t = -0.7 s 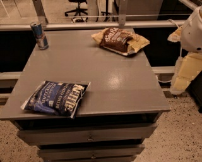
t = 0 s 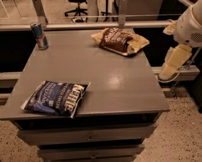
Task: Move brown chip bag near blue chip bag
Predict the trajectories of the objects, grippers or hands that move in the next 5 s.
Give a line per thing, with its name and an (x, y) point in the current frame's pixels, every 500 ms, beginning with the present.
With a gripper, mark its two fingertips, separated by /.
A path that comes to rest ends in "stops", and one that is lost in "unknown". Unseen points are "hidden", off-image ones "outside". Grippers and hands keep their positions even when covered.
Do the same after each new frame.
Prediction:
brown chip bag: (120, 41) (120, 41) (120, 41) (120, 41) (120, 41) (119, 41) (118, 39) (117, 36) (117, 36) (116, 45) (109, 58)
robot gripper: (163, 78)/(161, 75) (149, 68)/(148, 64) (134, 57)/(135, 52) (127, 52)/(128, 45) (121, 50)/(123, 40) (123, 47)/(125, 42) (125, 44)/(126, 40) (126, 39)/(127, 37) (127, 38)/(128, 35) (127, 45)/(128, 42) (119, 60)/(120, 58)

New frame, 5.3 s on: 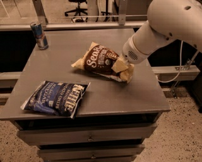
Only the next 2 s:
brown chip bag: (104, 63) (99, 65) (93, 68) (91, 72) (91, 77)
robot gripper: (113, 70)/(115, 67) (109, 69)/(110, 67) (104, 70)/(106, 67) (101, 75)/(103, 69) (96, 83)/(100, 71)

